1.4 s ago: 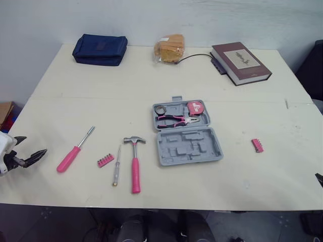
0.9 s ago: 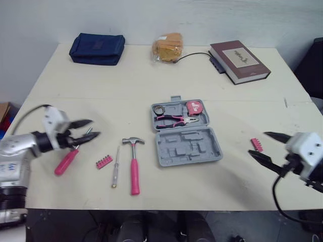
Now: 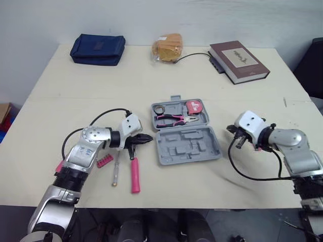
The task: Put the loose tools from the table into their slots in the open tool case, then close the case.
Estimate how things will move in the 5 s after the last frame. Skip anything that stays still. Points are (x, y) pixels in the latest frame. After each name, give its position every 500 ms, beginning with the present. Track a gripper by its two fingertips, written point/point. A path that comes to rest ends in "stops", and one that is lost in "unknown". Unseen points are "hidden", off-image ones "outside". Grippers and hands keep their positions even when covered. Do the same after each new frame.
grey plastic tool case: (184, 132) (186, 139) (188, 145) (190, 152) (190, 153) (189, 154) (188, 154) (188, 154) (190, 154) stops
left gripper: (152, 137)/(153, 139) (156, 140)/(155, 143) (160, 143)/(158, 146) (164, 146)/(160, 150) (117, 140)/(121, 146) (45, 130)/(62, 139) (28, 131)/(46, 144) (64, 145)/(82, 162) (93, 163)/(113, 175) (104, 172)/(122, 177) (108, 168)/(119, 171)
right gripper: (227, 127)/(227, 129) (224, 133)/(223, 135) (220, 139)/(219, 141) (217, 145)/(216, 147) (252, 154)/(249, 162) (303, 165)/(298, 184) (306, 155)/(290, 178) (247, 135)/(232, 164) (212, 129)/(204, 162) (211, 131)/(203, 163) (213, 132)/(205, 164)

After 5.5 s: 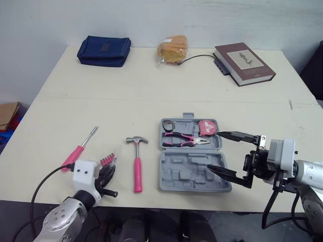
clear tester screwdriver: (112, 163) (125, 141) (173, 158) (183, 158) (185, 156) stops
left gripper: (112, 163)/(116, 165) (121, 146)/(124, 150) (167, 156)/(166, 163) (178, 157)/(178, 161) (181, 155)/(182, 159) (181, 151)/(182, 160) (185, 150)/(185, 159) (190, 153)/(189, 156) (189, 150)/(188, 154) (187, 145)/(187, 151) (184, 140)/(185, 148)
right gripper: (216, 133)/(206, 165) (226, 138)/(215, 170) (237, 144)/(223, 175) (240, 150)/(224, 180) (242, 151)/(224, 181) (243, 149)/(224, 179) (242, 148)/(223, 177) (241, 148)/(222, 176) (240, 151)/(220, 179) (244, 150)/(223, 178) (248, 149)/(227, 176)

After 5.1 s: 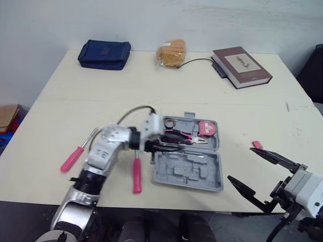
pink-handled hammer: (137, 165) (136, 165) (133, 166) (132, 166) (133, 165) (133, 165) (135, 164) (133, 161) (143, 142) (197, 159) (194, 164)
left gripper: (184, 139)/(184, 148) (83, 131)/(96, 143) (23, 149)/(43, 158) (42, 158)/(64, 166) (80, 163)/(101, 171) (117, 168)/(139, 176) (126, 166)/(149, 172) (130, 162)/(136, 165) (139, 141)/(145, 147) (187, 153)/(186, 164) (188, 158)/(187, 167)
right gripper: (249, 148)/(228, 176) (284, 160)/(260, 186) outside outside outside (223, 147)/(211, 180) (219, 142)/(208, 177) (219, 137)/(207, 170) (236, 138)/(223, 170) (256, 158)/(238, 188) (256, 161)/(234, 190)

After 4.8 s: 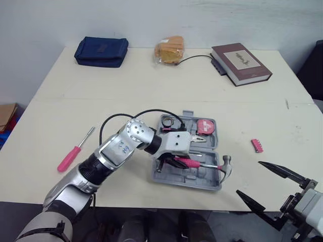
pink-handled hammer: (197, 164) (190, 162) (184, 160) (185, 162) (185, 162) (186, 162) (187, 163) (185, 164) stops
left gripper: (190, 158)/(189, 168) (185, 157)/(185, 166) (181, 156)/(181, 164) (190, 149)/(186, 161) (188, 157)/(186, 160) (188, 163)/(186, 166) (192, 165)/(191, 168) (196, 171)/(194, 174) (196, 168)/(195, 171) (197, 166)/(195, 168) (196, 165)/(194, 168)
right gripper: (258, 162)/(236, 191) (254, 160)/(232, 188) (248, 159)/(226, 187) (245, 160)/(223, 188) (246, 163)/(224, 190) stops

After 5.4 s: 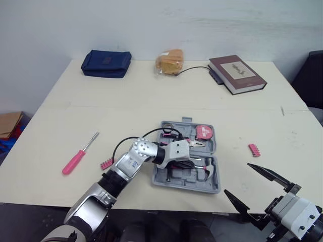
grey plastic tool case: (187, 157) (186, 156) (186, 155) (184, 154) (183, 153) (183, 152) (182, 152) (185, 152) (186, 153) (186, 153) (184, 152)
pink screwdriver bit holder: (108, 163) (105, 163) (103, 163) (102, 163) (100, 163) (101, 163) (100, 163) (103, 162) (107, 162) (121, 162) (146, 161)
left gripper: (195, 164)/(194, 167) (125, 139)/(134, 147) (55, 113)/(74, 126) (42, 115)/(61, 128) (42, 123)/(60, 137) (66, 141)/(77, 160) (90, 154)/(97, 173) (97, 153)/(106, 171) (105, 157)/(111, 168) (122, 159)/(123, 166) (147, 156)/(145, 165)
right gripper: (247, 163)/(224, 190) outside outside outside (291, 142)/(263, 168) (248, 144)/(228, 174) (212, 147)/(198, 181) (207, 148)/(194, 181) (209, 147)/(195, 179) (213, 147)/(199, 179) (219, 151)/(204, 181)

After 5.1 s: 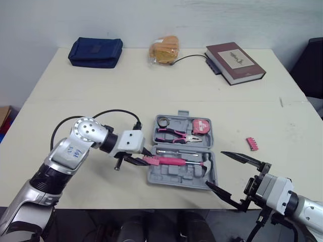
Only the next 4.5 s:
pink screwdriver bit holder: (151, 160) (158, 165) (163, 166) (164, 166) (164, 165) (164, 165) (165, 167) (164, 168) (162, 169) (158, 169)
left gripper: (152, 155)/(150, 165) (158, 161)/(156, 170) (163, 161)/(161, 171) (165, 159)/(162, 173) (167, 153)/(163, 162) (165, 160)/(163, 164) (166, 163)/(164, 166) (167, 155)/(163, 164) (92, 128)/(104, 142) (15, 136)/(38, 144)
right gripper: (221, 152)/(205, 181) (220, 152)/(204, 182) (220, 153)/(204, 183) (219, 154)/(203, 183) (219, 153)/(202, 182) (221, 159)/(204, 187) (222, 160)/(205, 189) (238, 157)/(218, 184) (307, 166)/(286, 190) outside

